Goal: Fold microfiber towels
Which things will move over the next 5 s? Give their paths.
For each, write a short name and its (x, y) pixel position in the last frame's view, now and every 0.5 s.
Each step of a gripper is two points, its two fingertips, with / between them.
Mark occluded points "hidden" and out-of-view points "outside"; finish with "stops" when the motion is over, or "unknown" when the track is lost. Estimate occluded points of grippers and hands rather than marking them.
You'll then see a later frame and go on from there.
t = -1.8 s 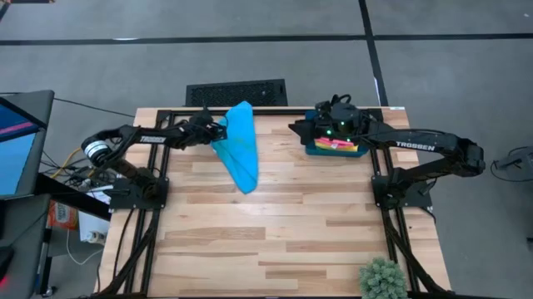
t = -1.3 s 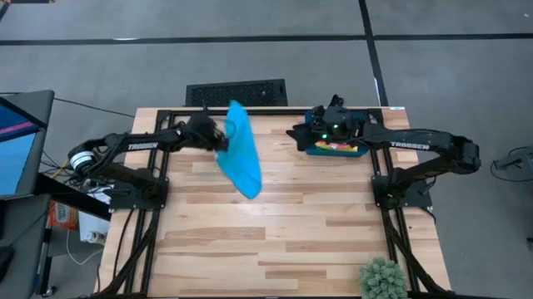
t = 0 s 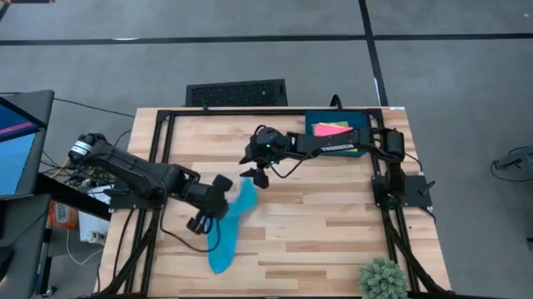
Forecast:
robot's left gripper: (225, 212)/(225, 213) (217, 213)/(217, 213) (223, 209)/(217, 219) (217, 217)/(216, 230) (212, 227)/(209, 239) (207, 227)/(205, 235) (207, 233)/(207, 234) (209, 233)/(209, 233) (210, 231)/(210, 231) (211, 223)/(211, 223) (210, 223)/(210, 223)
robot's right gripper: (240, 176)/(240, 164) (247, 200)/(243, 187) (258, 207)/(255, 195) (262, 208)/(259, 196) (262, 208)/(260, 196) (261, 208)/(260, 196) (261, 209)/(259, 197) (261, 212)/(257, 200) (263, 206)/(262, 204) (261, 204)/(261, 204) (262, 209)/(258, 198)

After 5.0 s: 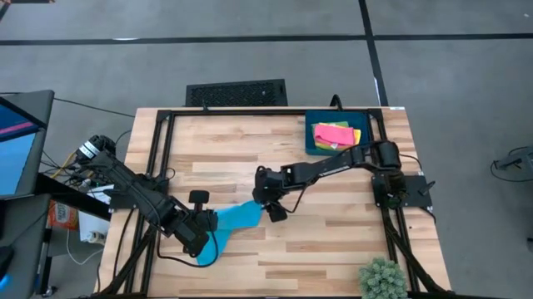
blue microfiber towel: (225, 228) (225, 227) (226, 226) (226, 226) (227, 227) (240, 202) (253, 177) (253, 128) (257, 110) (264, 161) (265, 189)
robot's left gripper: (210, 223)/(210, 223) (211, 223)/(210, 223) (211, 222)/(211, 222) (212, 220)/(212, 221) (213, 217)/(213, 218) (231, 193)/(231, 194) (222, 168)/(222, 168) (211, 104)/(211, 104) (219, 102)/(219, 102) (225, 177)/(225, 177) (225, 224)/(225, 224)
robot's right gripper: (262, 209)/(258, 198) (264, 205)/(261, 194) (260, 202)/(257, 190) (256, 202)/(255, 197) (267, 201)/(267, 200) (268, 158)/(268, 158) (292, 126)/(292, 126) (293, 93)/(293, 93) (293, 98)/(293, 98) (293, 170)/(293, 170) (306, 209)/(306, 209)

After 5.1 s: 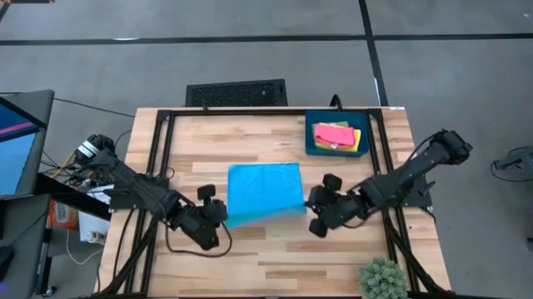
robot's left gripper: (226, 219)/(226, 219) (225, 188)/(225, 188) (233, 178)/(233, 178) (237, 176)/(237, 176) (236, 166)/(237, 172) (237, 170)/(239, 179) (244, 198)/(245, 206) (236, 199)/(238, 206) stops
robot's right gripper: (305, 204)/(305, 204) (296, 183)/(296, 183) (300, 175)/(300, 175) (298, 177)/(299, 177) (297, 175)/(298, 172) (296, 177)/(298, 169) (298, 209)/(297, 201) (301, 212)/(301, 204) (303, 208)/(303, 207) (292, 203)/(292, 203) (274, 209)/(273, 208)

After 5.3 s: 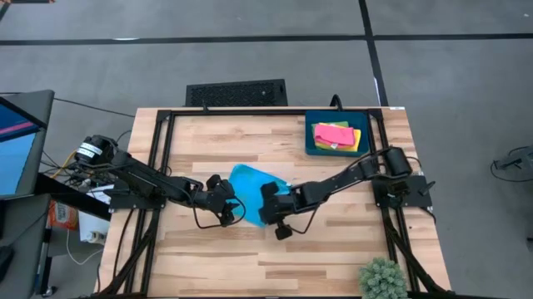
blue microfiber towel: (257, 194) (250, 195) (247, 196) (247, 196) (250, 197) (248, 196) (246, 195) (243, 194) stops
robot's left gripper: (237, 198)/(239, 204) (237, 198)/(239, 204) (226, 196)/(229, 201) (224, 196)/(224, 196) (230, 191)/(230, 191) (231, 188)/(231, 188) (226, 182)/(226, 182) (222, 192)/(224, 195) (223, 201)/(229, 208) (225, 201)/(230, 208) (228, 203)/(228, 203)
robot's right gripper: (264, 216)/(263, 215) (251, 215)/(251, 214) (244, 218)/(243, 216) (244, 219)/(243, 217) (240, 218)/(239, 216) (236, 214)/(235, 213) (231, 213)/(230, 211) (229, 206)/(229, 204) stops

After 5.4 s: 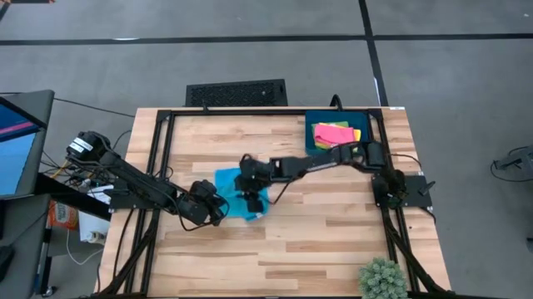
robot's right gripper: (237, 199)/(235, 191) (260, 211)/(257, 201) (253, 220)/(248, 209) (249, 221)/(246, 210) (248, 217)/(246, 209) (250, 207)/(250, 206) (256, 200)/(256, 198) (262, 193)/(262, 191) (264, 192)/(264, 188) (254, 198)/(254, 195) (259, 202)/(259, 198)

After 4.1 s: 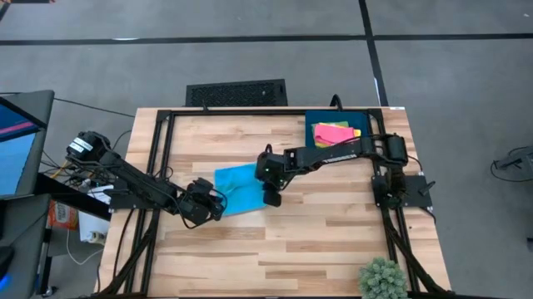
blue microfiber towel: (241, 189) (241, 189) (241, 189) (242, 189) (243, 189) (244, 189) (244, 189) (244, 189) (244, 189) (247, 188) (252, 185)
robot's left gripper: (222, 199)/(222, 199) (223, 199)/(223, 199) (216, 199)/(220, 201) (219, 186)/(224, 189) (229, 198)/(230, 199) (226, 199)/(226, 199) (227, 187)/(230, 189) (214, 168)/(222, 169) (217, 171)/(226, 173) (222, 170)/(225, 171) (230, 170)/(230, 170)
robot's right gripper: (263, 191)/(264, 187) (255, 199)/(255, 196) (258, 202)/(258, 198) (257, 197)/(257, 194) (257, 189)/(258, 186) (266, 190)/(267, 187) (265, 171)/(266, 167) (261, 168)/(268, 159) (259, 172)/(266, 162) (262, 169)/(264, 166) (262, 163)/(263, 162)

